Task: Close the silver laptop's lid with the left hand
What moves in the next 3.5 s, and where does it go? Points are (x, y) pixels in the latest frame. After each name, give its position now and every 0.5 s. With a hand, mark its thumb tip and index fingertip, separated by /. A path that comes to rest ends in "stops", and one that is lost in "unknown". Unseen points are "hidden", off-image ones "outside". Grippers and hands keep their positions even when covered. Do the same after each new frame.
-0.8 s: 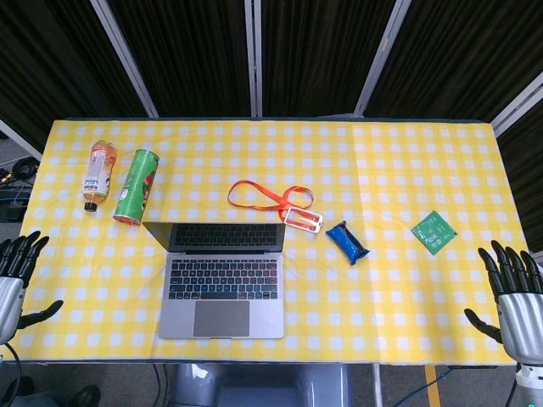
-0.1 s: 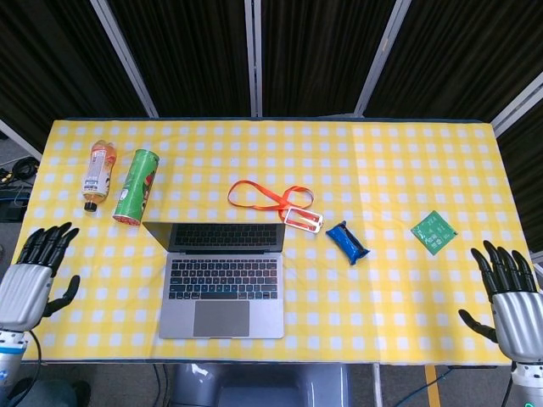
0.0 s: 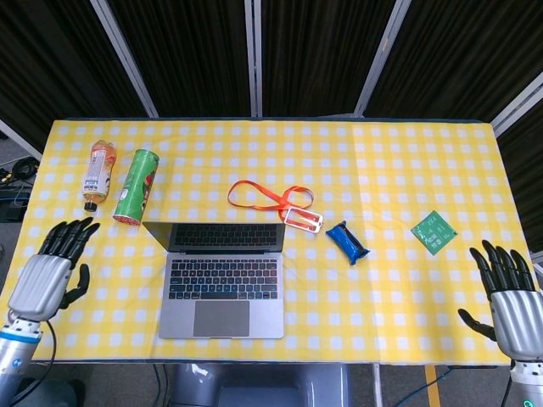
silver laptop: (221, 280) (221, 280) (221, 281) (222, 288) (222, 295) stops
left robot hand: (85, 265)/(99, 224) (131, 241)/(153, 215) (169, 226)/(196, 213) (170, 244)/(198, 233) (168, 265)/(200, 255) (173, 288)/(204, 282) (186, 304)/(215, 300) (189, 306)/(218, 304)

